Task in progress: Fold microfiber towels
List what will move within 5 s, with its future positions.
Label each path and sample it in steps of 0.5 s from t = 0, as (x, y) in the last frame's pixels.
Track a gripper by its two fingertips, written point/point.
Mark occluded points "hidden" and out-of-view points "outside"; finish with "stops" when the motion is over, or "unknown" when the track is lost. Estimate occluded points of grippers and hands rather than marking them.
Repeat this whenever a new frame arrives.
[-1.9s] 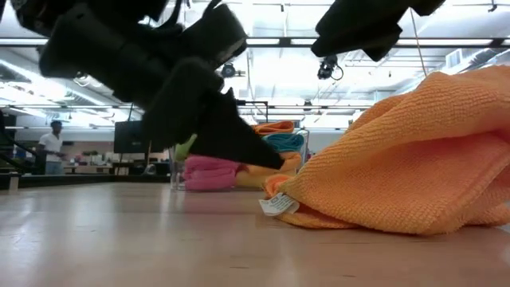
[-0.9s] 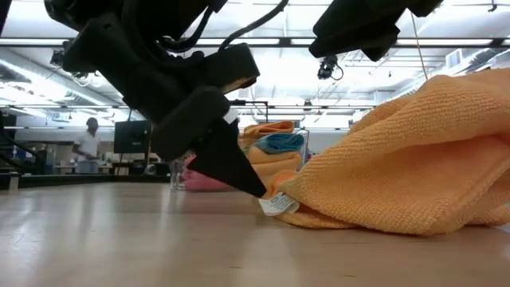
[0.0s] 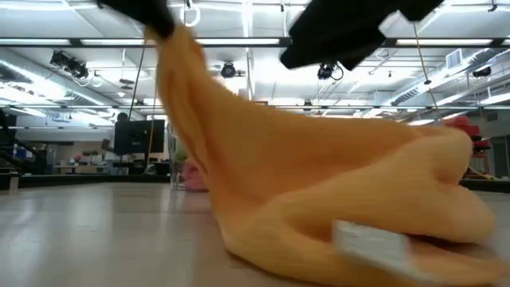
orange microfiber towel: (319, 183) (279, 155) (259, 163) (239, 170) (224, 175) (217, 179) (214, 184) (221, 120) (217, 110) (236, 148) (262, 194)
robot's left gripper: (166, 35)/(165, 35) outside outside outside (158, 73)/(158, 73) (155, 75)/(155, 75) (164, 73)/(164, 73) (171, 39)/(170, 39) outside outside (178, 64)/(175, 63)
robot's right gripper: (299, 41)/(289, 64) outside outside (351, 27)/(325, 54) (351, 107)/(336, 113) (330, 184)/(317, 169) (341, 224)/(339, 222) outside outside outside (504, 89)/(498, 90)

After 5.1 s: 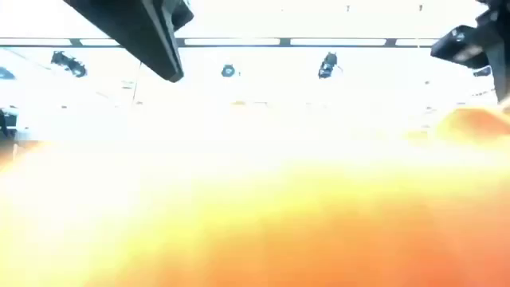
orange microfiber towel: (267, 203) (263, 187) (263, 187) (266, 186) (295, 185) (295, 183) (296, 183) (296, 182) (316, 184) (339, 185) (369, 185)
robot's left gripper: (176, 78)/(170, 75) (183, 155)/(114, 180) (184, 206)/(125, 250) (186, 204)/(184, 206) (190, 114)/(187, 114) (186, 115)/(185, 116) (196, 126)/(195, 127) (195, 127)/(192, 129) (191, 130)/(187, 132) stops

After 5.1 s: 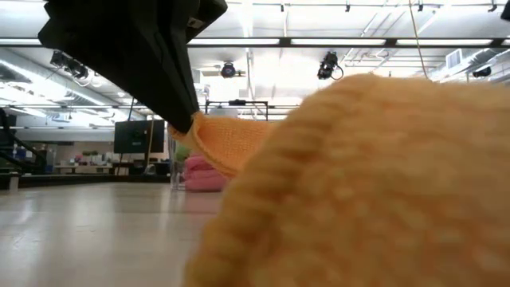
orange microfiber towel: (375, 185) (335, 167) (295, 150) (263, 136) hidden hidden (478, 75) (445, 54) (465, 42) (449, 29) (440, 22)
robot's left gripper: (194, 127)/(193, 128) (198, 68)/(195, 68) outside outside outside outside outside (294, 15)/(294, 5) (339, 59)/(350, 35) (347, 62)/(352, 36) (353, 45)/(354, 19)

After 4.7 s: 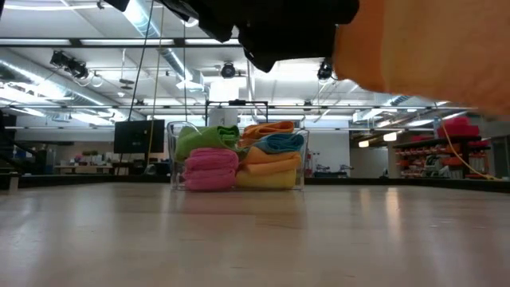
orange microfiber towel: (442, 24) (438, 20) (406, 92) (351, 96) (269, 146) (282, 157) (297, 164) (312, 173) (323, 182) (328, 190) (333, 198)
robot's left gripper: (354, 48)/(355, 14) (353, 38)/(353, 31) outside outside (165, 51)/(164, 51) (189, 79)/(189, 79) (200, 104)/(200, 104) (250, 95)/(250, 95) (280, 146)/(281, 145) (293, 165)/(295, 163) (290, 178)/(295, 170)
robot's right gripper: outside outside outside outside (315, 47)/(315, 47) (316, 70)/(316, 70) (346, 95)/(345, 94) (391, 110)/(390, 109) (439, 142)/(438, 142) (475, 175)/(468, 173) outside/(504, 183)

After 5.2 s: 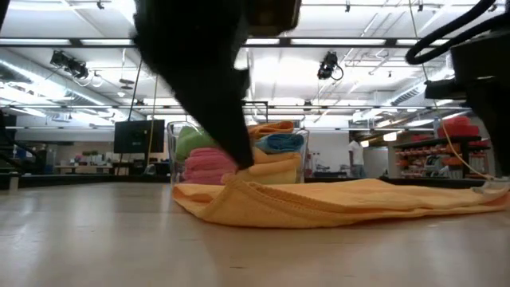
orange microfiber towel: (335, 202) (335, 202) (335, 202) (335, 202) (340, 196) (352, 164) (363, 161) (376, 142) (382, 150) (402, 173) (412, 179)
robot's left gripper: (256, 165)/(255, 157) (223, 178)/(206, 190) (156, 159)/(137, 168) (138, 167)/(127, 172) (161, 150)/(143, 157) (203, 187)/(166, 228) (187, 229)/(165, 245) (121, 206)/(119, 206) (216, 140)/(215, 141) (289, 119)/(289, 120) (321, 143)/(321, 144)
robot's right gripper: outside (501, 112)/(458, 107) (348, 130)/(324, 123) (238, 209)/(232, 190) (294, 191)/(293, 190) (335, 130)/(334, 130) (358, 131)/(357, 131) (363, 55)/(361, 57) (499, 86)/(494, 88) outside (508, 138)/(508, 138)

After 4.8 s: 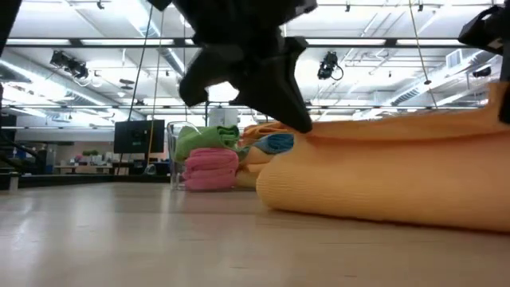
orange microfiber towel: (410, 174) (414, 185) (414, 195) (414, 199) (414, 199) (414, 199) (406, 198) (386, 195) (386, 195) (372, 155) (357, 116)
robot's left gripper: (308, 130)/(307, 131) (327, 145)/(327, 145) (326, 173)/(323, 181) (331, 141)/(325, 154) (310, 175)/(292, 205) (313, 181)/(296, 210) (285, 208)/(284, 211) (251, 211)/(250, 213) (246, 213)/(245, 215) (246, 213)/(245, 216) (223, 68)/(219, 64)
robot's right gripper: outside (492, 163)/(490, 163) outside/(498, 182) outside outside/(479, 160) (491, 181)/(451, 160) (475, 145)/(441, 133) (459, 172)/(411, 144) (481, 231)/(422, 180) (477, 213)/(453, 195) outside

